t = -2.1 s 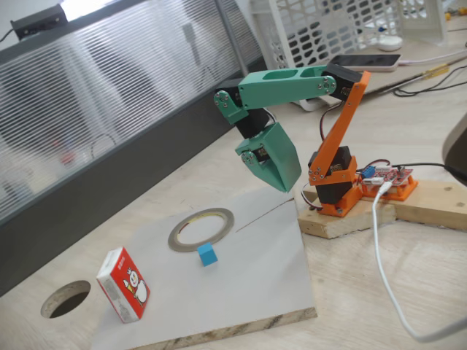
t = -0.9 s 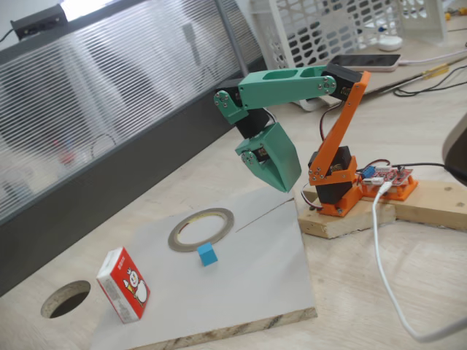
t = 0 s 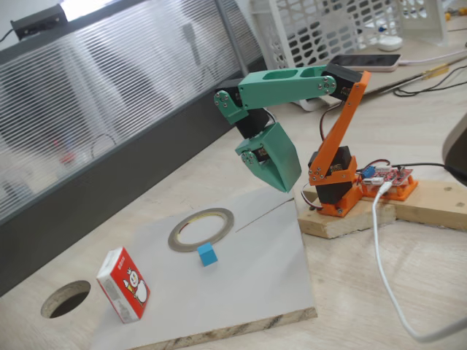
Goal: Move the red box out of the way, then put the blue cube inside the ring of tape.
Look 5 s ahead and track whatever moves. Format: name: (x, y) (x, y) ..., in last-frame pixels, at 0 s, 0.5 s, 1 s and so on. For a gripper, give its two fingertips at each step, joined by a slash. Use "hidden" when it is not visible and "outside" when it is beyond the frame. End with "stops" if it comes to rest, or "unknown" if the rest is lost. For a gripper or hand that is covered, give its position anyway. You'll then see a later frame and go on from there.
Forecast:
green robot gripper: (285, 192)/(288, 191) (287, 195)/(290, 194) (291, 198)/(294, 198) (284, 218)/(287, 217) (238, 228)/(241, 228) (201, 244)/(204, 244) (182, 260)/(185, 259) (173, 274)/(176, 273) (165, 282)/(167, 282) (156, 284)/(159, 284) (158, 286)/(161, 285)

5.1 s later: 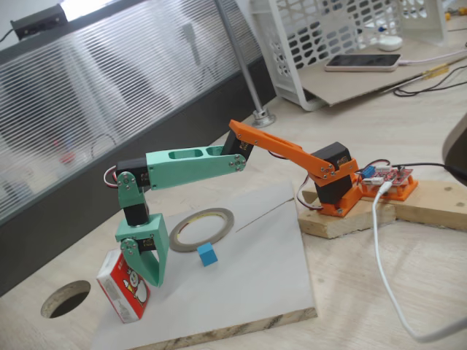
red box: (123, 284) (123, 284) (123, 284) (113, 293) (86, 316) (70, 330) stops
green robot gripper: (158, 287)/(161, 286) (168, 296)/(171, 296) (167, 296)/(170, 295) (148, 296)/(151, 296) (100, 299)/(104, 299) (90, 292)/(93, 292) (135, 270)/(138, 269) (173, 250)/(176, 249) (186, 238)/(190, 237) (193, 238)/(196, 237) (194, 243)/(196, 242)

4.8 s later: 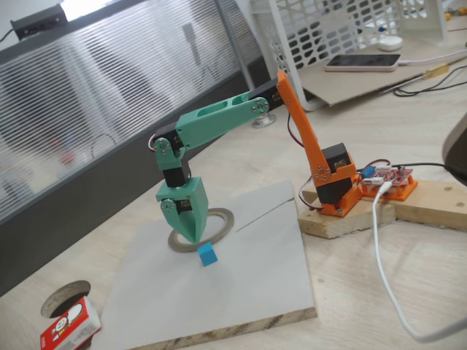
green robot gripper: (195, 244)/(198, 243) (191, 242)/(194, 242) (184, 243)/(193, 242) (176, 245)/(193, 242) (167, 243)/(208, 237) (166, 241)/(215, 234) (168, 243)/(216, 236) (170, 252)/(217, 244) (178, 264)/(223, 254) (181, 267)/(225, 256) (194, 267)/(225, 255)

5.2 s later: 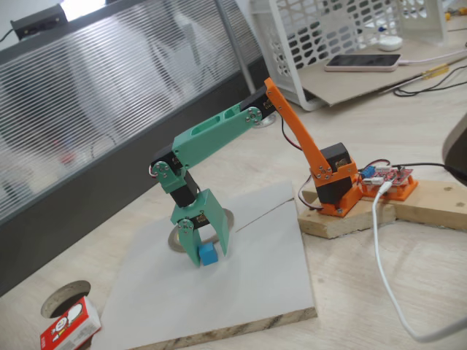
blue cube: (208, 254) (209, 253) (209, 253) (208, 253) (207, 254) (200, 234) (201, 211) (210, 208) (209, 219) (193, 221) (185, 223)
green robot gripper: (198, 267)/(225, 255) (201, 266)/(225, 255) (201, 266)/(225, 255) (200, 267)/(221, 258) (200, 267)/(217, 261) (192, 245)/(210, 242) (193, 221)/(210, 219) (203, 218)/(218, 216) (201, 229)/(216, 227) (185, 230)/(199, 230) (178, 232)/(192, 231)

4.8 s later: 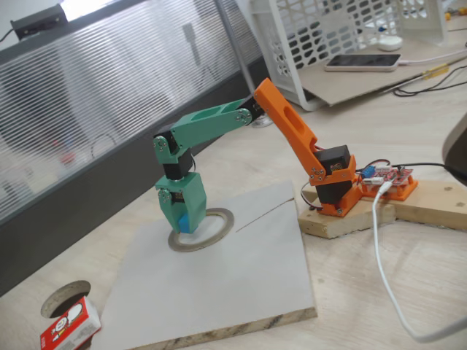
green robot gripper: (178, 233)/(192, 232) (178, 231)/(192, 230) (180, 223)/(194, 223) (180, 223)/(194, 223) (180, 223)/(194, 223) (166, 220)/(193, 222) (158, 217)/(193, 222) (155, 193)/(181, 197) (153, 163)/(166, 166) (176, 176)/(179, 176) (220, 195)/(223, 195)

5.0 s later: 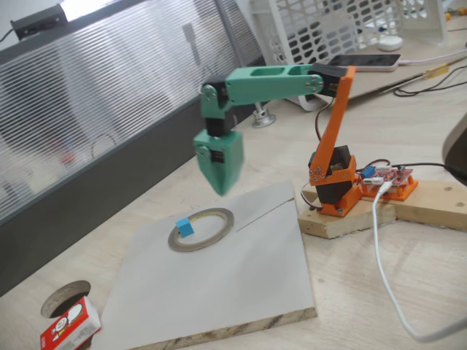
green robot gripper: (220, 195)/(223, 195) (271, 209)/(274, 209) (282, 208)/(284, 208) (289, 210)/(292, 209) stops

